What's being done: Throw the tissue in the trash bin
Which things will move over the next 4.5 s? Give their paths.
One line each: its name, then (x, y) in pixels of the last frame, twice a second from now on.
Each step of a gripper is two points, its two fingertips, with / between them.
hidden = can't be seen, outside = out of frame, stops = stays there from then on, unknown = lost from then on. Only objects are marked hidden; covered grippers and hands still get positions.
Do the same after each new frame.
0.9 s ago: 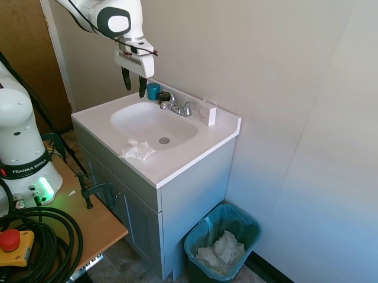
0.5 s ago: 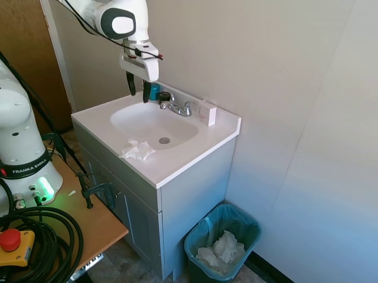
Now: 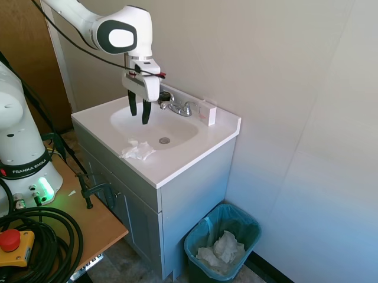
crumpled white tissue: (137, 150) (138, 151) (140, 153) (140, 153) (140, 148) (140, 142) (171, 122) (208, 122) (229, 152) (232, 153)
white robot gripper with black fingers: (134, 116)/(145, 124) (132, 135)/(143, 145) (134, 141)/(144, 152) (136, 144)/(143, 153) (138, 143)/(142, 148) (140, 140)/(142, 143) (172, 120)/(173, 122) (207, 121)/(209, 123) (229, 151)/(231, 153) (232, 152)/(234, 154)

